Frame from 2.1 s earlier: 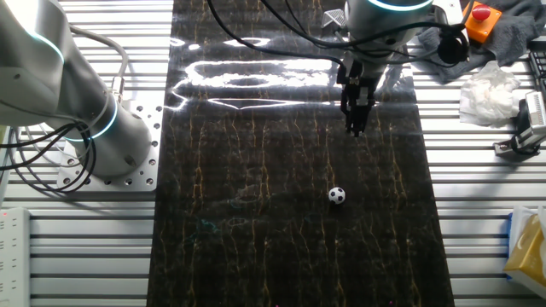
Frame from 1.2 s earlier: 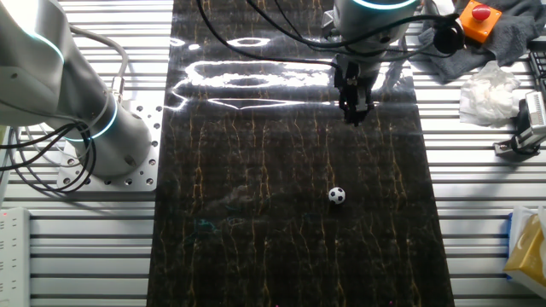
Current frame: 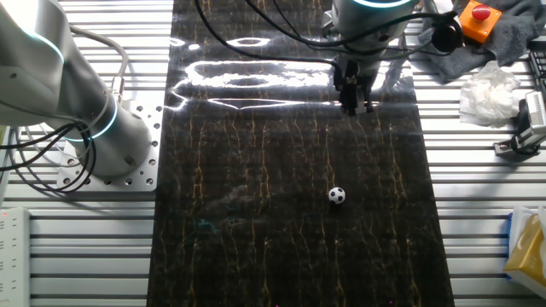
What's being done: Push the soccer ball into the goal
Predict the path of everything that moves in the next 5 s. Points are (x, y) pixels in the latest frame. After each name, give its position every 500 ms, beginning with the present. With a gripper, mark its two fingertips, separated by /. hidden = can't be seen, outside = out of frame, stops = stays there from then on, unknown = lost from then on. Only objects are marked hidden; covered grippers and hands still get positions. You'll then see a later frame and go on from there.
gripper: (346, 109)/(347, 111) (345, 106)/(348, 116) (346, 108)/(354, 134) (345, 111)/(357, 146) (345, 123)/(359, 158) (346, 132)/(360, 167) (352, 141)/(367, 175) (357, 146)/(375, 179) (361, 148)/(379, 180) (361, 149)/(379, 182) (359, 153)/(378, 186)

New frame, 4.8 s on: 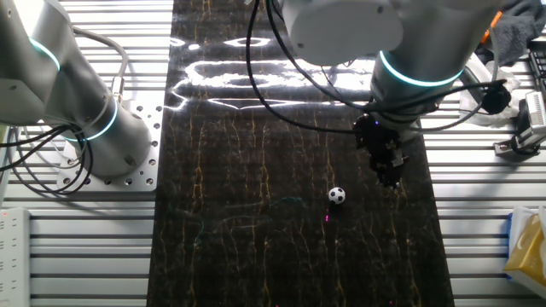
gripper: (361, 149)/(379, 182) (359, 154)/(377, 187) (349, 159)/(367, 192) (348, 160)/(365, 194) (347, 162)/(363, 195) (346, 163)/(362, 196) (346, 164)/(362, 197) (346, 165)/(362, 198) stops

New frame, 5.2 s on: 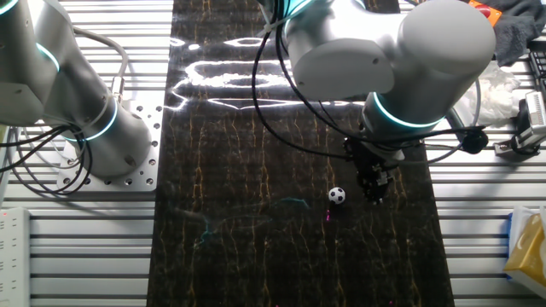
gripper: (350, 164)/(365, 197) (349, 164)/(365, 196) (350, 165)/(365, 198) (350, 170)/(364, 204) (349, 169)/(365, 203) (349, 169)/(366, 203) (348, 169)/(366, 203) (348, 170)/(366, 203) (347, 167)/(366, 200) (348, 171)/(364, 204) (340, 173)/(356, 207)

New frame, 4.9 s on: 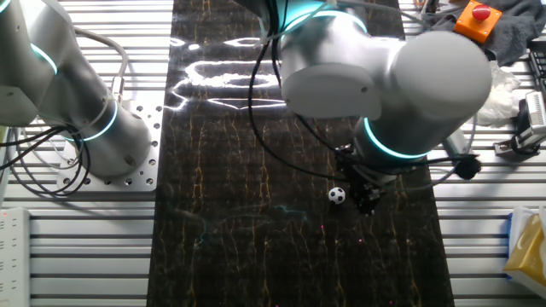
small black and white soccer ball: (337, 195) (337, 195) (337, 195) (337, 195) (337, 195) (338, 194) (340, 189) (338, 185) stops
gripper: (340, 173)/(356, 207) (333, 175)/(348, 209) (331, 177)/(344, 211) (330, 174)/(342, 209) (332, 172)/(342, 206) (333, 169)/(343, 203) (335, 166)/(344, 200) (336, 161)/(345, 195) (340, 156)/(348, 189) (341, 149)/(349, 183) (343, 146)/(352, 179)

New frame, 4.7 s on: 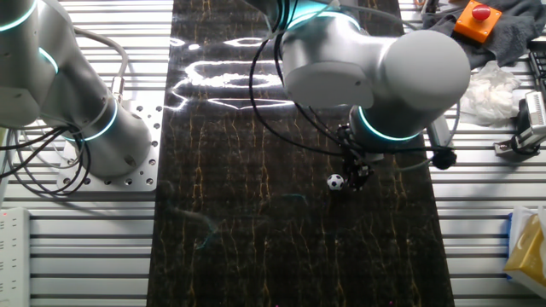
gripper: (342, 149)/(350, 182) (343, 145)/(352, 178) (341, 151)/(351, 184) (333, 158)/(342, 192) (332, 160)/(339, 194) (334, 155)/(340, 189) (336, 148)/(341, 181) (340, 138)/(344, 171) (344, 132)/(349, 165) (348, 127)/(353, 159) (355, 124)/(360, 156)

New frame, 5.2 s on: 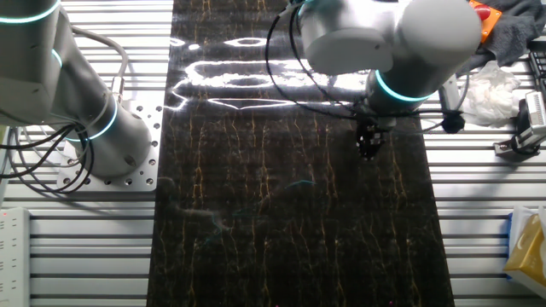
small black and white soccer ball: hidden (365, 134) (366, 125) (367, 119) (367, 118) (365, 115) (364, 111) (361, 107) (359, 103) (356, 99) (355, 99)
gripper: (357, 121)/(362, 152) (361, 112)/(365, 143) (364, 103)/(367, 134) (365, 101)/(368, 132) (367, 100)/(369, 131) (373, 96)/(374, 127) (373, 91)/(373, 122) (368, 86)/(368, 116) (366, 86)/(364, 115) stops

